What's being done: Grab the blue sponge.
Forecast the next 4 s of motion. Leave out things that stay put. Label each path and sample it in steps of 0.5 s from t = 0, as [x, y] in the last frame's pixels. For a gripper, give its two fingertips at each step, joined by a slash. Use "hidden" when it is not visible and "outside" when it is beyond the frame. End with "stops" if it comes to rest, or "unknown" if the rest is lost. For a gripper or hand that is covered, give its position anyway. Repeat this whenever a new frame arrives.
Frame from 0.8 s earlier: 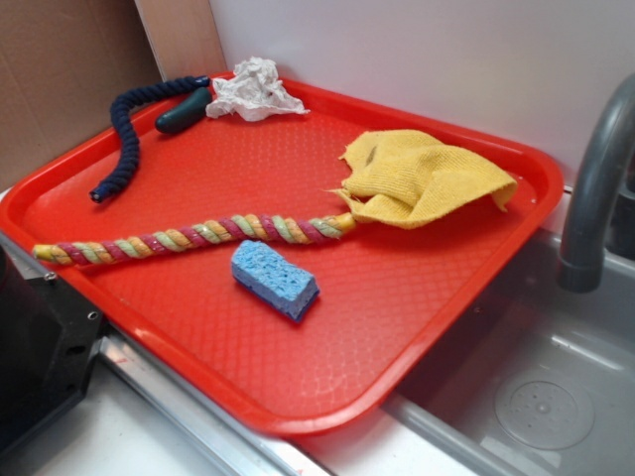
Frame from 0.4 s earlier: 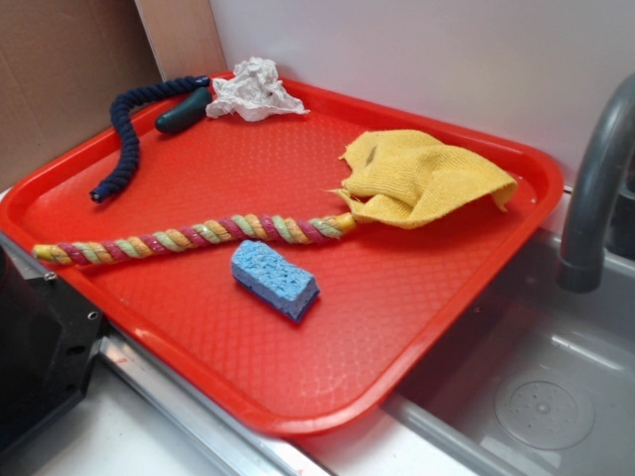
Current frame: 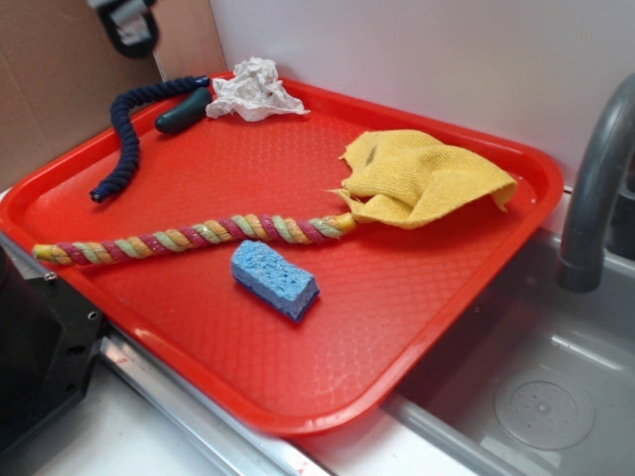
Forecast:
blue sponge: [275, 280] [275, 280] [275, 280] [275, 280] [281, 278] [289, 277] [265, 245] [200, 156] [152, 68]
multicolored twisted rope: [195, 237] [195, 237] [195, 237] [195, 237] [204, 237] [217, 235] stops
robot's right gripper: [125, 4]/[147, 35] [220, 81]/[195, 147] [243, 171]/[197, 231] [262, 206]/[225, 268] [277, 223]/[238, 283] [319, 252]/[285, 299] [303, 257]/[272, 295] [206, 147]/[192, 177] [145, 64]/[163, 79]

